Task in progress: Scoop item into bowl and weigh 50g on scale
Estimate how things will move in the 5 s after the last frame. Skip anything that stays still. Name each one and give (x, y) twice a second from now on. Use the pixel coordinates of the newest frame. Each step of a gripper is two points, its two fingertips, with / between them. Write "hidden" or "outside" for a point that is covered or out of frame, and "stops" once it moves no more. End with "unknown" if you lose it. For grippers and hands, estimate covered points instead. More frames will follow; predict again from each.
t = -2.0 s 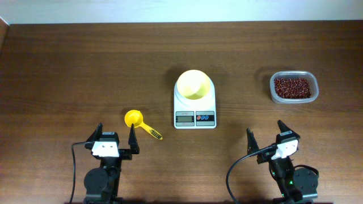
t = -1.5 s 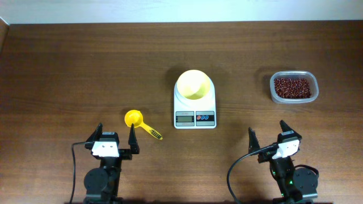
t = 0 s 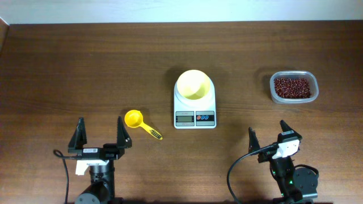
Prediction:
robot's left gripper: (82, 117)/(119, 116) (65, 106)/(105, 100) (85, 83)/(120, 83) (105, 99)/(136, 102) (123, 101)/(150, 106) (125, 89)/(152, 94) (124, 81)/(152, 86) (126, 80)/(153, 86) (105, 82)/(133, 74) (109, 116)/(132, 97) (120, 132)/(135, 114)

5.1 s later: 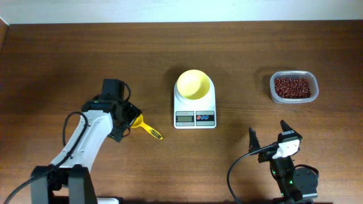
yellow measuring scoop: (141, 124) (141, 124) (141, 124) (143, 121) (150, 92) (142, 88) (140, 93) (140, 94) (155, 93) (170, 93) (181, 94)
robot's left gripper: (122, 133)/(135, 116) (125, 133)/(134, 120) (127, 131)/(132, 125) (132, 123)/(132, 123) (140, 93)/(140, 93) (130, 89)/(130, 89) (130, 97)/(130, 97) (130, 100)/(130, 100) (149, 95)/(149, 95) (159, 96)/(159, 96) (171, 93)/(171, 93)
robot's right gripper: (251, 128)/(280, 121) (251, 128)/(280, 121) (251, 128)/(280, 121) (251, 128)/(280, 121) (251, 128)/(280, 121) (251, 128)/(280, 121) (252, 128)/(282, 121) (252, 128)/(282, 121) (248, 129)/(259, 124) (246, 124)/(258, 121) (221, 118)/(231, 105)

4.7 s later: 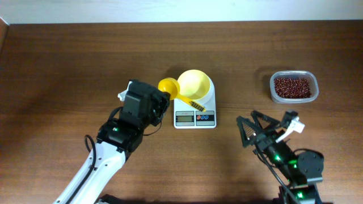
yellow measuring scoop: (178, 93) (184, 94) (189, 97) (191, 98) stops
robot's left gripper: (168, 95)/(168, 95) (174, 94)/(174, 94) (181, 97)/(181, 97) (181, 98)/(181, 98) (181, 98)/(181, 98) (181, 100)/(181, 100) stops
robot's right gripper: (239, 118)/(252, 112) (205, 116)/(212, 106) (195, 110)/(200, 103) (195, 110)/(197, 107) stops

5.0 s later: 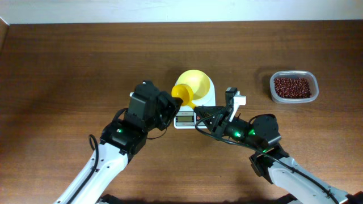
yellow measuring scoop: (189, 100) (189, 100) (204, 93) (223, 81) (253, 72) (278, 74) (279, 74) (278, 75) stops
robot's left gripper: (181, 101)/(181, 101) (178, 104)/(183, 96) (179, 99)/(185, 92) (149, 88)/(155, 78) (129, 94)/(139, 71) (124, 84)/(150, 76) (134, 76)/(144, 77) (185, 101)/(185, 101) (195, 111)/(195, 111) (201, 117)/(201, 117) (201, 115)/(201, 115)
robot's right gripper: (195, 110)/(196, 109) (195, 110)/(195, 110) (204, 102)/(204, 101) (226, 86)/(226, 86) (259, 79)/(259, 79) (279, 82)/(279, 82) stops

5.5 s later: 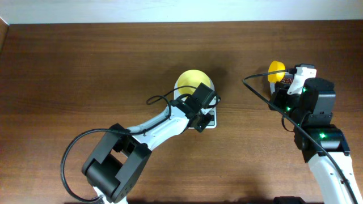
yellow measuring scoop: (277, 77) (277, 77) (277, 77) (277, 77) (280, 52) (282, 30) (281, 27) (278, 35) (275, 44) (271, 58) (275, 60)
robot's left gripper: (201, 116)/(201, 116) (201, 116)/(201, 116) (200, 117)/(200, 117) (196, 113)/(196, 113) (158, 113)/(181, 132) (161, 116)/(180, 138) (155, 116)/(176, 142) (144, 112)/(162, 139) (150, 113)/(166, 141) (151, 109)/(167, 136) (151, 108)/(167, 136)
robot's right gripper: (278, 84)/(278, 84) (278, 84)/(278, 84) (277, 84)/(278, 84) (277, 84)/(278, 84) (285, 58)/(285, 58) (282, 39)/(282, 39) (281, 37)/(281, 37) (279, 44)/(280, 44) (272, 57)/(273, 57) (273, 66)/(273, 66) (275, 76)/(275, 76)

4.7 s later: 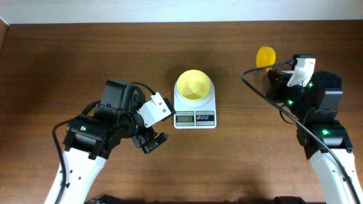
yellow measuring scoop: (268, 65) (279, 56) (279, 52) (278, 54) (278, 56) hidden hidden hidden hidden hidden hidden
robot's left gripper: (151, 108)/(167, 136) (151, 108)/(167, 136) (148, 107)/(166, 132) (147, 107)/(165, 133) (139, 106)/(158, 130) stops
robot's right gripper: (270, 73)/(270, 73) (280, 64)/(280, 64) (280, 61)/(280, 61) (280, 61)/(280, 61) (279, 63)/(279, 63) (290, 82)/(290, 82) (298, 89)/(298, 89) (309, 88)/(309, 88) (297, 92)/(297, 92) (297, 92)/(297, 92) (288, 94)/(288, 94)

